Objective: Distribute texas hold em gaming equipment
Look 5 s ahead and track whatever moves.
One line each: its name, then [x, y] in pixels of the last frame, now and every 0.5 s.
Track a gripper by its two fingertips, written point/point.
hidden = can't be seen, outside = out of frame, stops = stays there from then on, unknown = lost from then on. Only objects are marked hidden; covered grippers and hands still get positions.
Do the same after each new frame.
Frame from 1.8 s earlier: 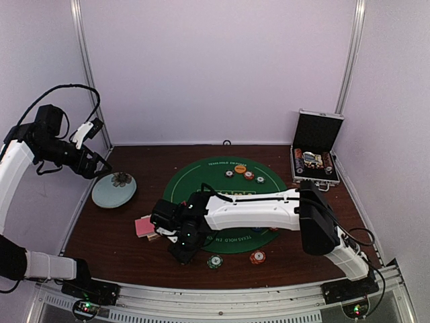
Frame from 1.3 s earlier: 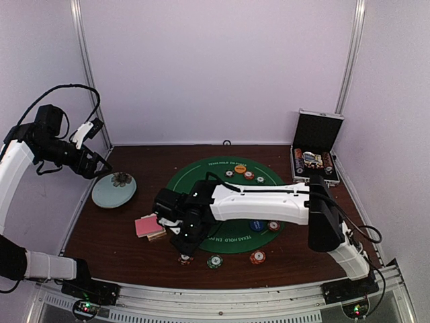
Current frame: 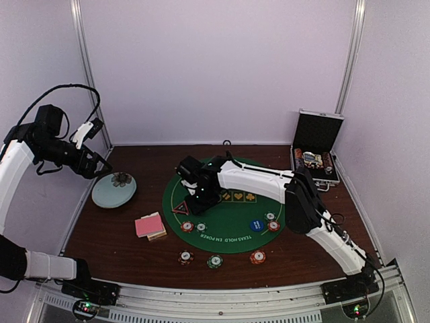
robot's right gripper: [195, 212]/[204, 207] [193, 212]/[206, 205] [177, 226]/[195, 210] [178, 263]/[194, 245] [181, 268]/[196, 251] [183, 266]/[195, 252] [185, 263]/[193, 253] [184, 263]/[193, 252] [185, 261]/[192, 253] [184, 257]/[192, 249] [225, 232]/[234, 225]

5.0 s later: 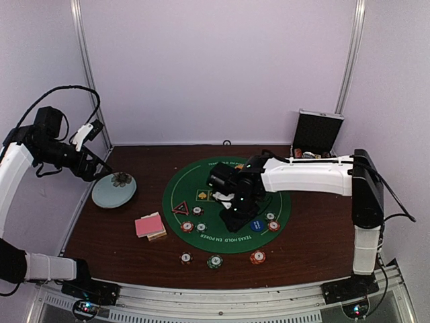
robot's left gripper: [98, 160]/[111, 171] [99, 162]/[112, 173] [102, 168]/[113, 180] [109, 185]/[117, 202] [120, 207]/[125, 227] [133, 211]/[136, 233] [138, 212]/[140, 234] [140, 215]/[141, 237] [140, 215]/[142, 237] [140, 217]/[142, 238] [141, 219]/[142, 240]
robot's right gripper: [230, 230]/[239, 224] [243, 231]/[252, 225] [248, 237]/[256, 231] [243, 239]/[257, 230] [224, 214]/[246, 207] [199, 205]/[225, 204] [202, 205]/[228, 206] [203, 205]/[229, 206] stops

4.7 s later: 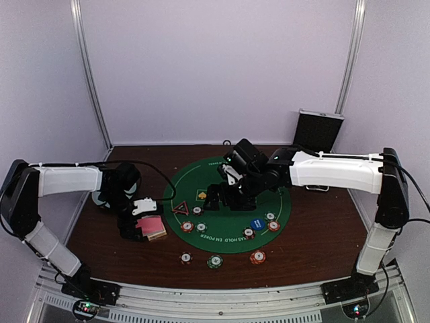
red-backed card deck: [149, 225] [149, 225] [150, 225] [150, 225] [150, 225] [150, 225] [151, 224] [151, 215] [152, 205] [154, 199] [154, 199]
red-backed playing card: [149, 225] [149, 225] [150, 224] [150, 224] [150, 224] [150, 224] [151, 223] [151, 214] [152, 203] [154, 196] [154, 197]
robot's left gripper: [140, 219]/[142, 240] [141, 217]/[143, 239] [141, 220]/[143, 241] [141, 221]/[144, 242] [142, 222]/[144, 239] [142, 223]/[144, 238] [142, 223]/[144, 238] [142, 218]/[143, 233] [144, 203]/[146, 217] stops
robot's right gripper: [204, 208]/[230, 209] [204, 208]/[230, 210] [205, 210]/[231, 211] [205, 211]/[231, 212] [206, 211]/[229, 212] [206, 211]/[227, 212] [204, 210]/[225, 212] [203, 212]/[224, 215] [182, 197]/[201, 208] [170, 190]/[182, 205] [163, 193]/[173, 206]

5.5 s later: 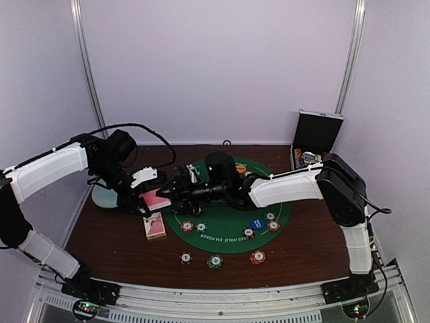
robot's left gripper: [148, 201]/[150, 216] [149, 198]/[151, 216] [157, 191]/[157, 213] [159, 195]/[160, 214] [159, 197]/[159, 213] [158, 199]/[158, 215] [157, 199]/[155, 220] [156, 203]/[154, 221] stops
robot's right gripper: [157, 195]/[163, 206] [157, 198]/[158, 201] [157, 200]/[159, 203] [156, 198]/[158, 201] [156, 199]/[158, 202] [153, 197]/[157, 204] [154, 202]/[156, 205] [154, 203]/[156, 207] [154, 204]/[159, 211] [152, 201]/[160, 213] [153, 205]/[161, 216]

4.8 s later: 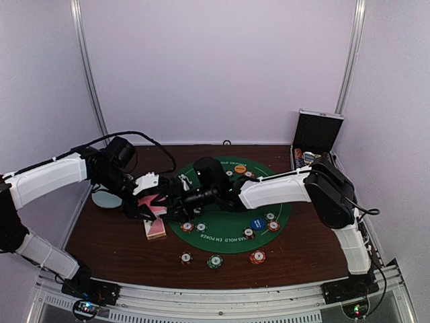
red-backed card deck: [152, 206] [151, 206] [151, 207] [150, 208] [149, 208] [148, 208] stops
red-backed playing card: [152, 205] [155, 205] [157, 205] [160, 206] [163, 205] [172, 199] [178, 190] [176, 193] [176, 199] stops
robot's left gripper: [156, 202]/[155, 219] [154, 203]/[153, 220] [153, 203]/[152, 220] [153, 204]/[152, 221] [152, 205]/[151, 222] [149, 204]/[149, 221] stops
robot's right gripper: [152, 204]/[161, 216] [157, 204]/[165, 214] [160, 205]/[167, 212] [163, 204]/[168, 210] [166, 205]/[169, 208] [176, 199]/[178, 201] [188, 182]/[190, 184] [181, 191]/[182, 192] [183, 188]/[187, 192] [185, 183]/[197, 191] [185, 183]/[204, 193]

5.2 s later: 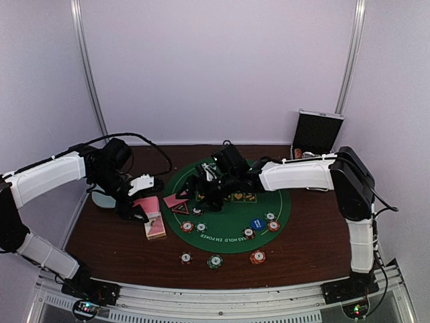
red-backed card deck: [146, 208] [147, 205] [148, 202] stops
red-backed playing card: [146, 206] [147, 203] [148, 200] [149, 199] [150, 199] [151, 199] [152, 199] [153, 199] [159, 198] [163, 198] [163, 199]
robot's left gripper: [147, 205]/[147, 221] [148, 203]/[148, 219] [149, 200]/[150, 215] stops
robot's right gripper: [177, 196]/[196, 207] [162, 185]/[176, 200] [157, 193]/[169, 207] [147, 196]/[157, 210] [142, 198]/[152, 212] [147, 199]/[154, 209] [150, 198]/[158, 209] [150, 198]/[159, 209] [156, 198]/[163, 205] [161, 194]/[167, 202] [167, 198]/[170, 201]

